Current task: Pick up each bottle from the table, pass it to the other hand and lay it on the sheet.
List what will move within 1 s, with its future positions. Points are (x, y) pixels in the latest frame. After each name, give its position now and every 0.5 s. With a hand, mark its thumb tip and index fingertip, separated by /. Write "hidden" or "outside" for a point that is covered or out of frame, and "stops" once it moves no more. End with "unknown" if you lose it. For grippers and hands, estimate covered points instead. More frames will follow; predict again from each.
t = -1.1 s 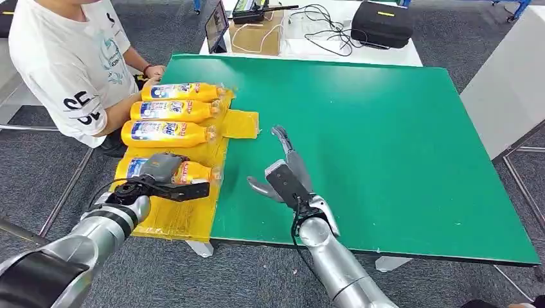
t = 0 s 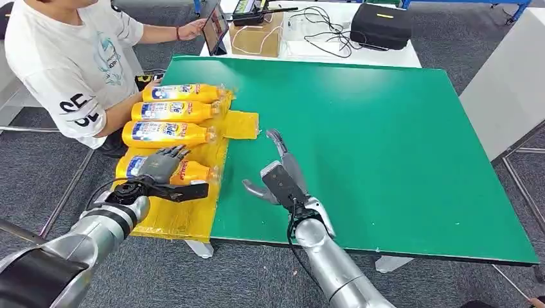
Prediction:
left robot hand: (181, 187)/(190, 151) (194, 195)/(188, 151) (217, 189)/(205, 139)
right robot hand: (243, 181)/(269, 131) (247, 183)/(276, 134) (253, 183)/(286, 137)
human hand on the right: (207, 20)/(211, 25) (162, 79)/(169, 77) (163, 77)/(169, 75)

